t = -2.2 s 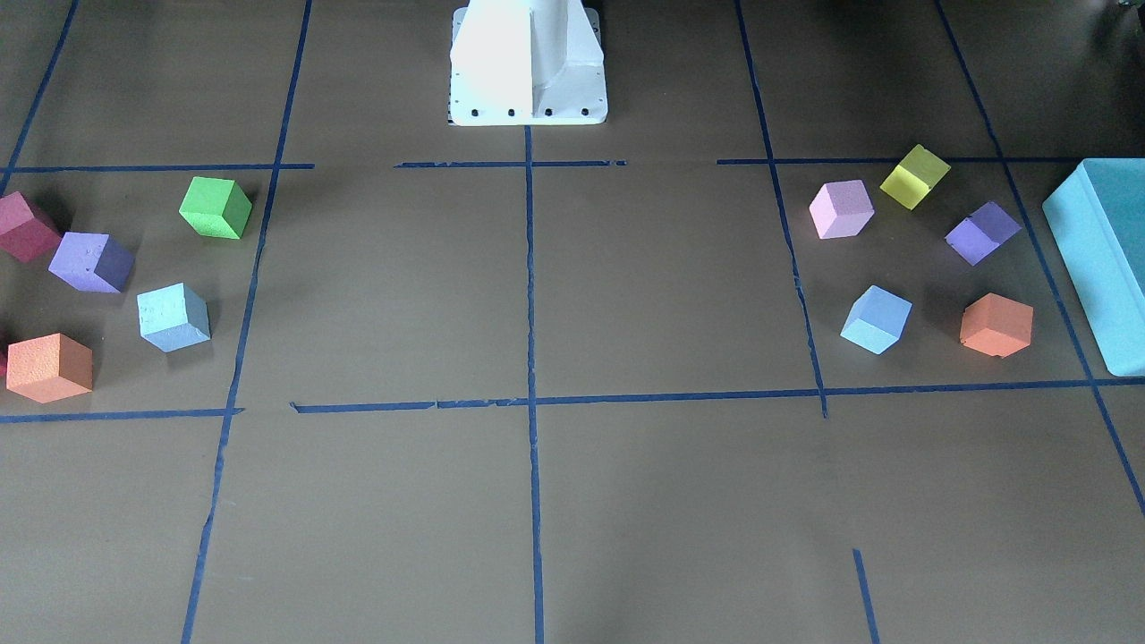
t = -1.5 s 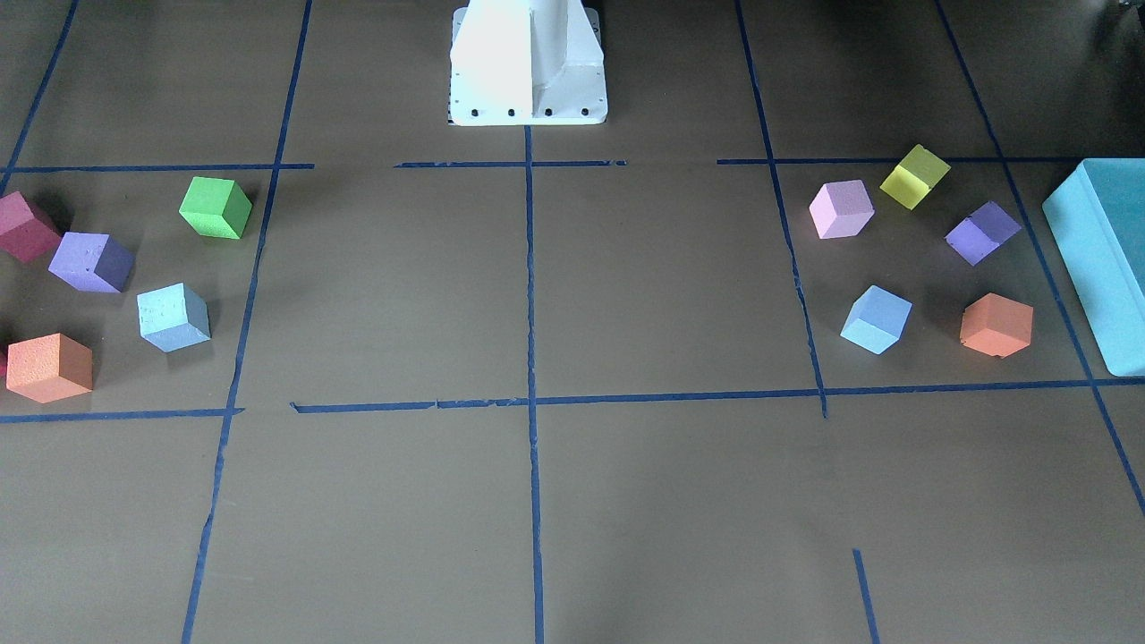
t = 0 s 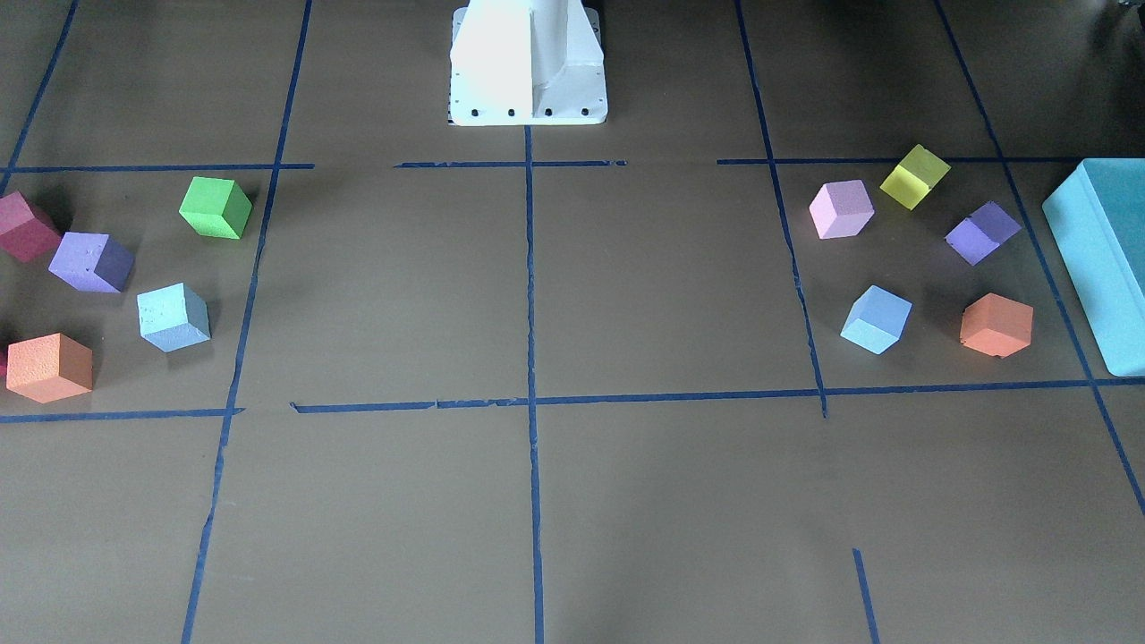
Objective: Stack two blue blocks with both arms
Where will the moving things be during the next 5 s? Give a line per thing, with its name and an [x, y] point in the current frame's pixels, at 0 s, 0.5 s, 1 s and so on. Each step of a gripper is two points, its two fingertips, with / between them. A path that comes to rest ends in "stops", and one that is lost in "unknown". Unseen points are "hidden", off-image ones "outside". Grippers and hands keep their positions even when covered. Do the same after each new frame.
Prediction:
light blue block: [174, 317] [174, 317] [174, 317] [174, 317] [174, 317] [181, 318] [210, 321] [231, 324] hidden hidden hidden
robot's right gripper: outside outside [121, 302]/[45, 310] [191, 312]/[118, 325] [203, 326]/[133, 341] [210, 327]/[146, 341] [211, 327]/[169, 336] [316, 335]/[273, 342] [479, 329]/[438, 328] [539, 323]/[501, 320] [552, 318]/[515, 315]

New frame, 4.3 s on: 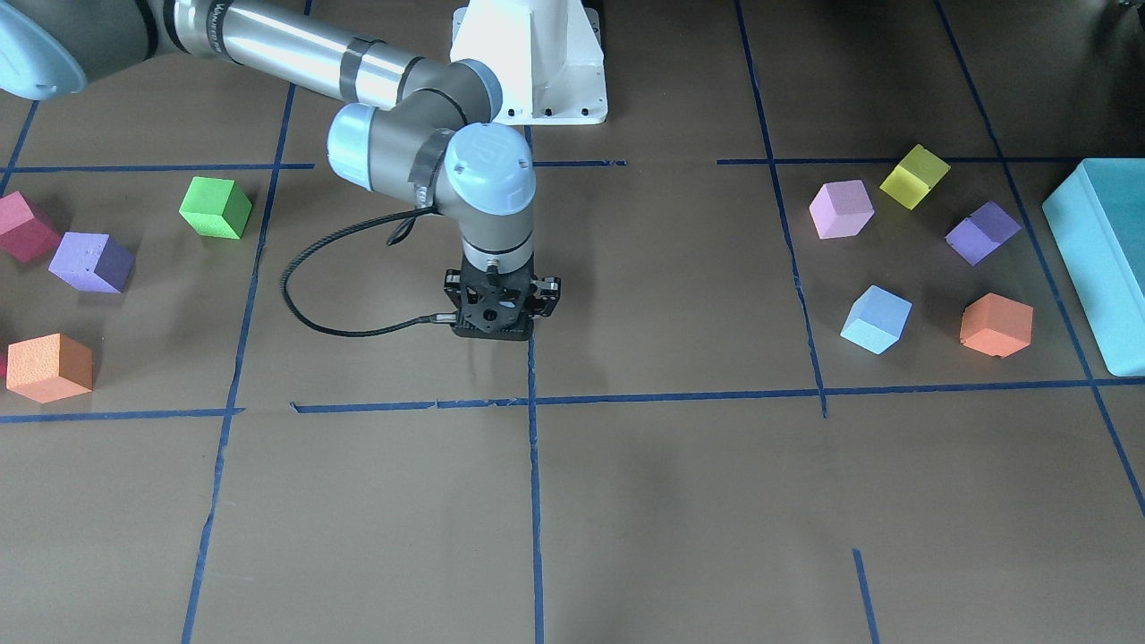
robot's left gripper: outside outside outside outside outside outside outside outside [1074, 267]/[1019, 259] [968, 306]/[907, 284] [926, 318]/[868, 286]
robot's right gripper: [525, 325]/[486, 322] [550, 320]/[513, 317] [552, 315]/[516, 313] [552, 315]/[515, 313] [550, 315]/[513, 314] [562, 310]/[505, 310] [564, 284]/[502, 287] [517, 229]/[444, 233] [387, 226]/[306, 228] [345, 236]/[263, 239] [333, 242]/[251, 246]

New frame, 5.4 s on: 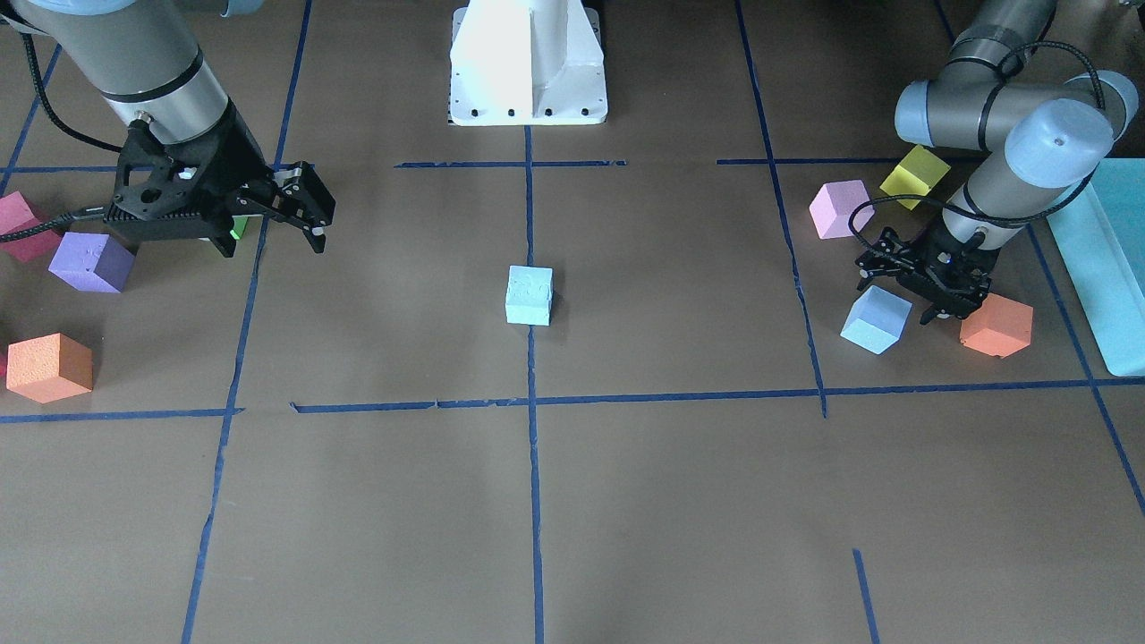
light blue block: [877, 318] [877, 318] [877, 318] [814, 305] [732, 286] [651, 268] [568, 274] [531, 279] stops
robot's left gripper: [920, 323]/[861, 292] [918, 345]/[858, 316] [911, 346]/[852, 318] [895, 340]/[855, 320] [859, 324]/[823, 309] [697, 278]/[659, 269] [573, 280]/[536, 273] [551, 291]/[514, 285] [546, 283]/[509, 279] stops
robot's right gripper: [318, 248]/[235, 253] [316, 252]/[233, 256] [315, 252]/[233, 256] [315, 257]/[233, 260] [301, 261]/[217, 264] [213, 271]/[125, 278] [172, 268]/[82, 277] stops

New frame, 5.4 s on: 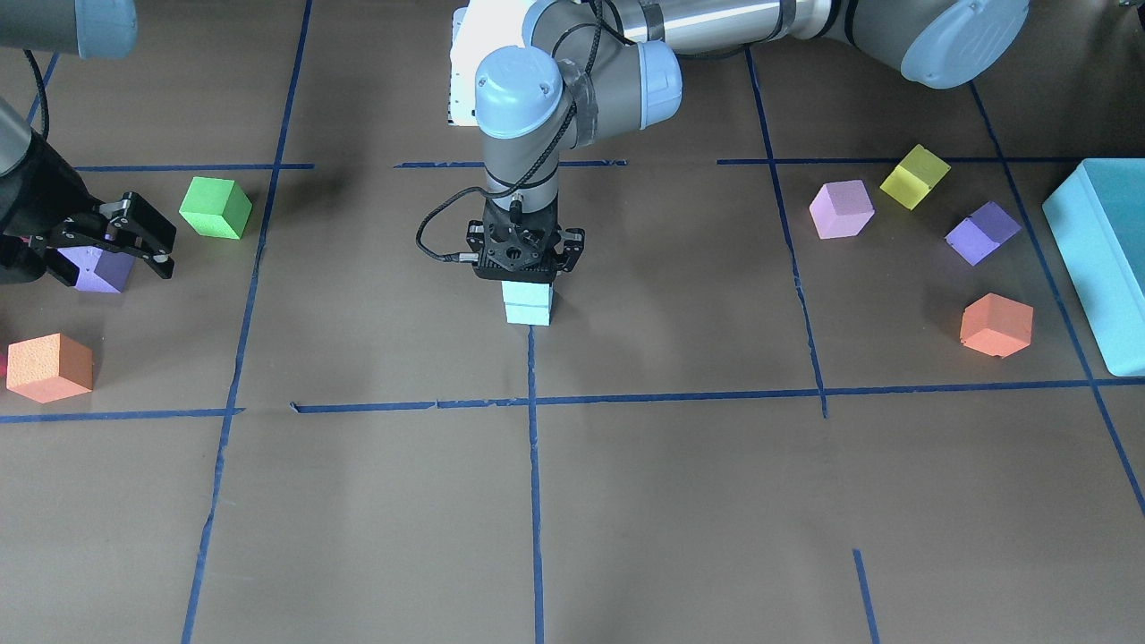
robot's left gripper: [545, 284]/[508, 281] [546, 286]/[509, 283] [547, 289]/[510, 286] [549, 290]/[500, 286] [553, 281]/[486, 274] [590, 272]/[517, 264] [768, 287]/[693, 268] [1027, 279]/[949, 254] outside/[1103, 230] outside outside
robot's right gripper: [167, 272]/[78, 279] [167, 272]/[78, 279] [167, 273]/[78, 280] [166, 274]/[78, 281] [166, 274]/[78, 280] [161, 272]/[72, 280] [61, 272]/outside outside outside stops

